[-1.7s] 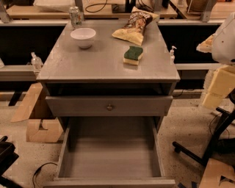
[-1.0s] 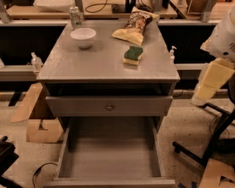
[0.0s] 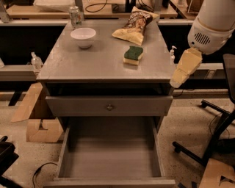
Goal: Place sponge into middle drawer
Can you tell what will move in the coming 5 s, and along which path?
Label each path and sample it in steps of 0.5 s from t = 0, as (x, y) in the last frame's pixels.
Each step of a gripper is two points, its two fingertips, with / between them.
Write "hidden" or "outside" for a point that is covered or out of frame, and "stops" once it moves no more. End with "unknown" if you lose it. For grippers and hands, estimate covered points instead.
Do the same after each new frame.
robot gripper: (173, 86)/(187, 54) (167, 82)/(178, 51) (157, 73)/(176, 50) (144, 61)/(177, 48) (131, 50)/(179, 47) (129, 50)/(177, 48) (123, 52)/(170, 49) (111, 56)/(155, 51) (108, 55)/(150, 50) (107, 54)/(146, 50) (111, 55)/(142, 52)

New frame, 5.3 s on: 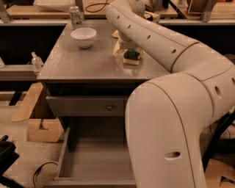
green and yellow sponge: (133, 55) (131, 56) (132, 56) (138, 61) (144, 65) (149, 79) (155, 93) (151, 97) (141, 112) (135, 131) (131, 137)
robot gripper: (115, 56)/(142, 54) (122, 55)/(140, 53) (124, 55)/(141, 54) (128, 61)/(148, 58) (131, 67)/(154, 63) (135, 75)/(153, 72) (138, 84)/(151, 80) (135, 89)/(147, 86) (126, 104)/(138, 101) (121, 124)/(132, 121) (119, 131)/(129, 128)

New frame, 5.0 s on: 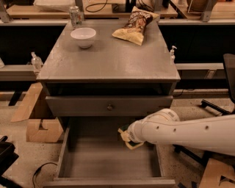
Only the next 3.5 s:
green and yellow sponge: (131, 137) (131, 131) (130, 130) (125, 140) (120, 149) (120, 150) (120, 151) (119, 152)
robot gripper: (119, 131)/(129, 128) (120, 125)/(130, 123) (119, 123)/(129, 122) (115, 133)/(124, 132) (110, 143)/(119, 141) (110, 143)/(119, 142) (109, 144)/(120, 142) (106, 145)/(122, 140)

